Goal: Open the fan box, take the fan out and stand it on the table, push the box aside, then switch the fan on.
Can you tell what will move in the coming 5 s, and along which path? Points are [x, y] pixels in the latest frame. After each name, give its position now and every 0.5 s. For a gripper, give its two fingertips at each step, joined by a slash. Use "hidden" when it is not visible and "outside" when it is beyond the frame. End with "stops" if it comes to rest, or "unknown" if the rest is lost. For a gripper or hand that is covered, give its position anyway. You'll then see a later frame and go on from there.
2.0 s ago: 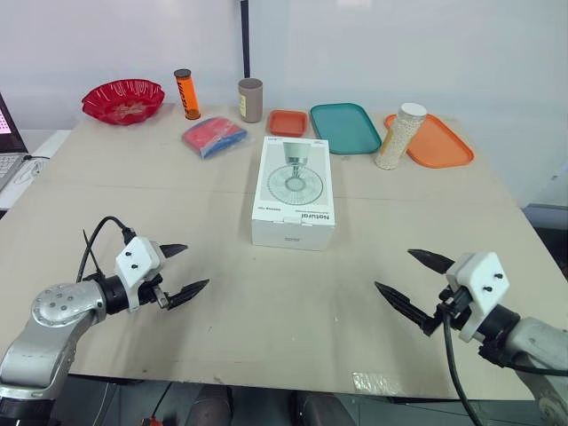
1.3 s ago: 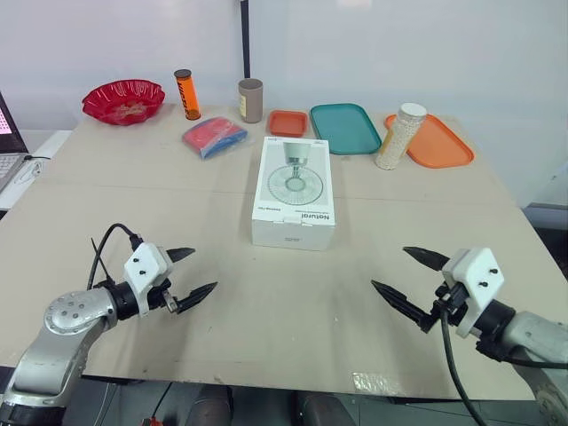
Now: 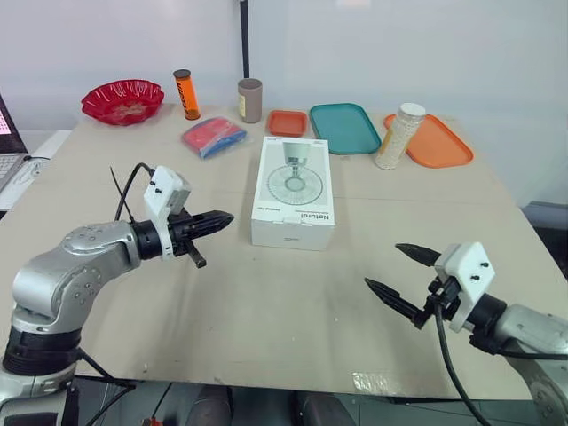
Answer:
left gripper: [231, 215]/[234, 217] [272, 193]/[275, 195] [277, 195]/[280, 198] [281, 194]/[284, 197] [283, 194]/[285, 197] [285, 195]/[288, 198] [287, 196]/[290, 199] [285, 195]/[289, 198] [285, 195]/[288, 198] [282, 196]/[285, 199] [279, 197]/[283, 200]
right gripper: [395, 245]/[364, 279] [385, 235]/[355, 269] [344, 201]/[316, 236] [325, 194]/[300, 227] [323, 192]/[297, 224] [324, 189]/[296, 220] [332, 179]/[304, 209] [341, 201]/[314, 233] [330, 218]/[306, 253] [326, 244]/[308, 282] [323, 260]/[308, 299]

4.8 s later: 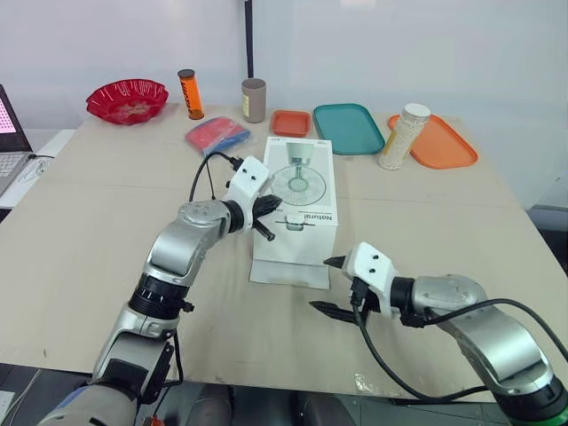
left gripper: [280, 197]/[283, 200] [279, 197]/[282, 200] [278, 198]/[281, 200] [240, 155]/[244, 159] [238, 152]/[241, 155] [254, 169]/[258, 172] [273, 188]/[276, 190] [285, 199]/[287, 201] stops
right gripper: [323, 262]/[309, 303] [322, 257]/[307, 294] [321, 253]/[305, 286] [326, 227]/[302, 256] [322, 207]/[295, 227] [314, 213]/[295, 226] [305, 225]/[296, 231] [304, 234]/[301, 237] [321, 237]/[319, 240] [350, 225]/[347, 228] [343, 216]/[340, 219]

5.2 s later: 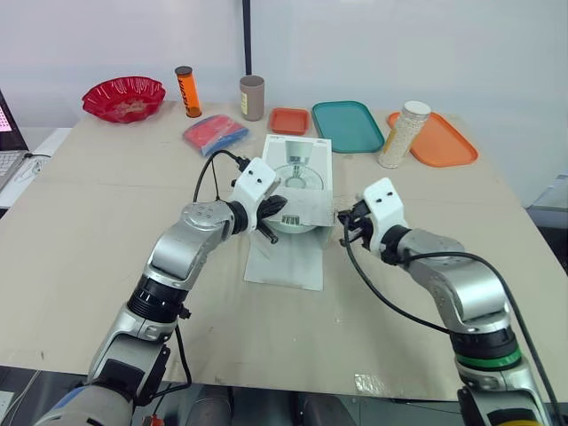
left gripper: [285, 198]/[288, 201] [283, 195]/[286, 198] [281, 214]/[284, 217] [261, 229]/[264, 232] [246, 223]/[249, 226] [238, 214]/[240, 217] [231, 213]/[234, 215] [240, 225]/[243, 228] [258, 239]/[261, 241] [271, 239]/[273, 241] [278, 232]/[281, 235]
right gripper: [340, 213]/[337, 216] [319, 199]/[316, 201] [318, 207]/[315, 209] [317, 207]/[314, 209] [317, 207]/[314, 209] [316, 207]/[313, 210] stops

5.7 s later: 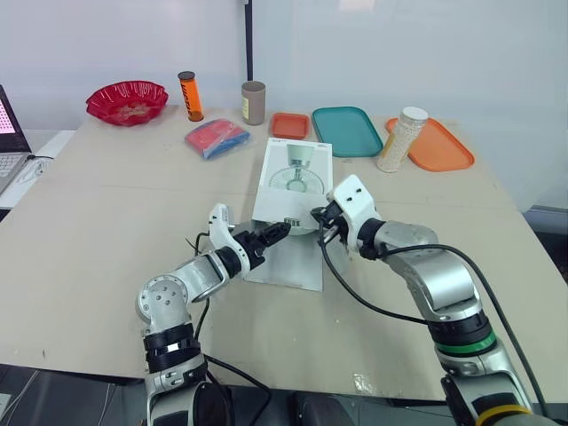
mint green desk fan: [296, 197] [297, 198] [298, 198] [301, 199] [303, 200] [305, 201] [306, 203] [302, 211] [293, 221] [292, 223] [291, 225]
left gripper: [288, 224]/[291, 226] [292, 220]/[293, 225] [296, 220]/[296, 226] [300, 223]/[299, 228] [302, 224]/[302, 228] [304, 225]/[303, 229] [303, 228]/[302, 233] [298, 239]/[297, 244] [283, 252]/[282, 256] [270, 256]/[269, 261] [266, 252]/[264, 257]
right gripper: [312, 209]/[310, 212] [313, 209]/[310, 212] [314, 209]/[311, 212] [315, 209]/[312, 212] [315, 210]/[312, 212] [315, 210]/[313, 213] [315, 210]/[312, 212] [310, 208]/[307, 211] [302, 209]/[299, 211] stops

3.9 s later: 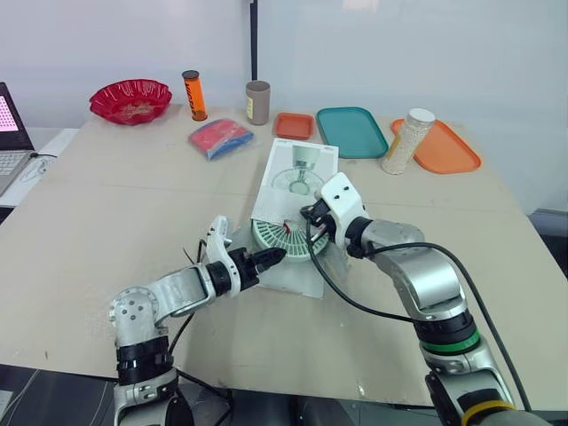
mint green desk fan: [294, 220] [292, 223] [291, 225] [291, 225] [290, 226] [287, 231] [273, 252] [264, 267] [260, 270] [257, 268] [252, 266]
left gripper: [286, 251]/[285, 256] [272, 256]/[272, 260] [264, 255]/[263, 260] [274, 237]/[272, 244] [273, 240]/[271, 246] [269, 247]/[267, 253] [255, 275]/[252, 280] [245, 296]/[242, 302] [240, 299]/[237, 306] [234, 297]/[232, 304] [197, 289]/[200, 295]

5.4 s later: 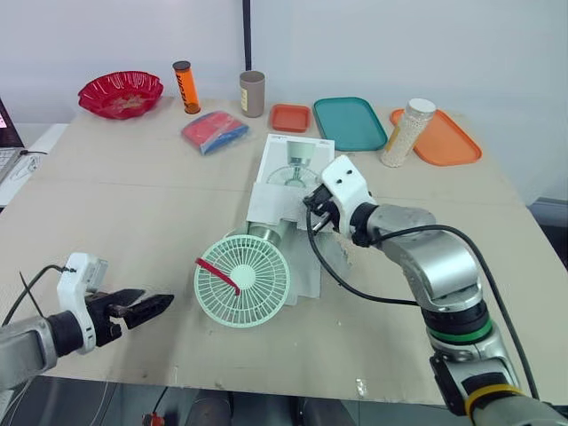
mint green desk fan: [250, 265] [249, 265] [250, 265] [250, 265] [252, 265] [253, 265] [252, 264] [253, 263] [254, 261] [253, 275] [247, 284]
left gripper: [146, 291]/[175, 296] [162, 275]/[185, 304] [170, 258]/[186, 294] [181, 241]/[191, 281] [201, 249]/[198, 286] [225, 259]/[212, 292] [239, 258]/[225, 286] [242, 254]/[230, 275] [244, 251]/[232, 270] [242, 259]/[231, 278] [236, 255]/[224, 283]
right gripper: [305, 198]/[303, 201] [320, 182]/[305, 201] [337, 213]/[332, 258] [343, 211]/[344, 260] [343, 208]/[346, 258] [340, 212]/[342, 262] [336, 216]/[336, 267] [334, 216]/[335, 268] [334, 218]/[334, 269] [335, 215]/[333, 266] [346, 194]/[338, 240]

